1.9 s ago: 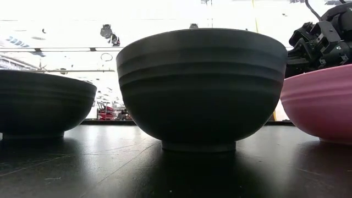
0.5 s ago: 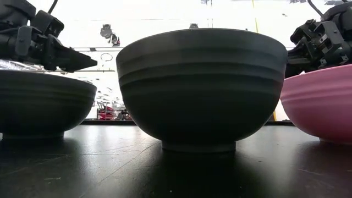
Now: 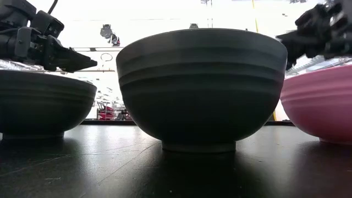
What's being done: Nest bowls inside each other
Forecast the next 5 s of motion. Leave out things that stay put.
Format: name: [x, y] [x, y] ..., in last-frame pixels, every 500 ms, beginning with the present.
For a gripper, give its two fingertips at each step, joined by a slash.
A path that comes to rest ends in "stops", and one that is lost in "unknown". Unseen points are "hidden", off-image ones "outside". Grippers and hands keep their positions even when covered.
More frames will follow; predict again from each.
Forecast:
pink bowl: [349, 104] [349, 104] [349, 104] [349, 104] [349, 104] [349, 104] [348, 100] [327, 61] [293, 28] [259, 22] [225, 25]
right gripper: [276, 37]/[272, 47] [268, 27]/[274, 40] [292, 52]/[288, 54] [319, 76]/[299, 65] [333, 87]/[314, 79] [346, 93]/[331, 89] [351, 92]/[342, 90] outside [318, 19]/[312, 16] [295, 22]/[290, 19] [253, 27]/[249, 24]

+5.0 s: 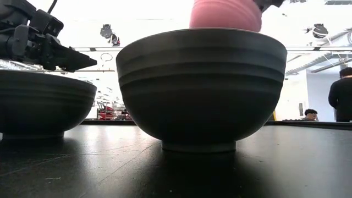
pink bowl: [225, 25] [200, 32] [190, 45] hidden hidden hidden hidden hidden hidden hidden hidden
right gripper: [253, 27]/[249, 24] [224, 37]/[219, 35] [210, 51]/[205, 49] [202, 60]/[197, 59] [203, 67]/[197, 65] [204, 69]/[195, 67] [201, 67]/[190, 65] [194, 52]/[185, 51] [205, 29]/[204, 31] [248, 30]/[249, 35] [269, 38]/[267, 44]

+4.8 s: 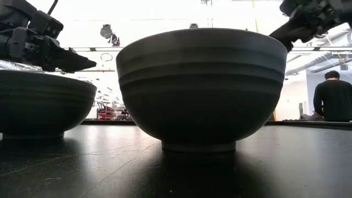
left gripper: [96, 64]/[94, 64] [96, 66]/[94, 66] [96, 66]/[93, 67] [96, 66]/[94, 66] [97, 64]/[94, 64] [92, 44]/[96, 49] [83, 41]/[91, 47] [70, 71]/[74, 69] [65, 69]/[69, 55] [40, 85]/[58, 84] [40, 90]/[55, 89]
right gripper: [266, 37]/[263, 42] [274, 39]/[271, 46] [284, 33]/[274, 42] [287, 45]/[278, 52] [281, 47]/[274, 54] [278, 50]/[273, 57] [276, 52]/[272, 59] [276, 52]/[272, 59] stops

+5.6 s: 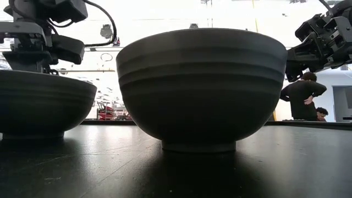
dark gray bowl: [30, 104] [28, 95] [39, 74] [104, 18] [150, 11] hidden hidden hidden hidden hidden hidden
left gripper: [40, 97]/[51, 95] [37, 89]/[46, 88] [38, 70]/[46, 67] [67, 12]/[73, 8] [122, 8]/[127, 7] [143, 36]/[149, 35] [165, 64]/[171, 63] [169, 76]/[175, 75] [168, 73]/[173, 72] [164, 74]/[169, 73] [162, 77]/[167, 76]
right gripper: [277, 57]/[272, 64] [277, 57]/[272, 65] [277, 57]/[272, 65] [276, 58]/[272, 66] [275, 60]/[272, 67] [275, 60]/[271, 67] [275, 61]/[271, 68] [274, 61]/[271, 68] [274, 64]/[271, 70] stops

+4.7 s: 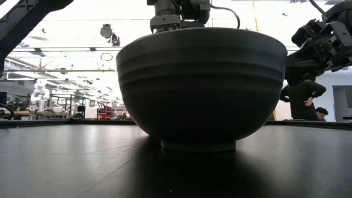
left gripper: [162, 75]/[168, 74] [162, 78]/[167, 76] [162, 74]/[168, 73] [164, 72]/[170, 71] [167, 71]/[173, 70] [168, 73]/[174, 72] [165, 75]/[175, 74] [169, 64]/[180, 64] [170, 62]/[181, 62] [169, 65]/[180, 65] [171, 68]/[181, 68]

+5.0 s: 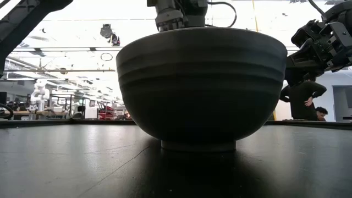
left gripper: [171, 68]/[181, 68] [170, 69]/[184, 68] [171, 60]/[187, 60] [165, 34]/[172, 33] [146, 24]/[142, 24] [120, 44]/[117, 45] [108, 57]/[105, 57] [98, 62]/[96, 61] [94, 66]/[91, 66] [90, 69]/[88, 70] [91, 70]/[89, 71]
right gripper: [274, 65]/[271, 71] [274, 65]/[271, 71] [274, 65]/[271, 71] [273, 66]/[270, 72] [273, 68]/[269, 73] [273, 61]/[270, 67] [273, 53]/[270, 60] [273, 52]/[270, 58] [273, 51]/[270, 57] [273, 48]/[269, 55] [276, 36]/[269, 44]

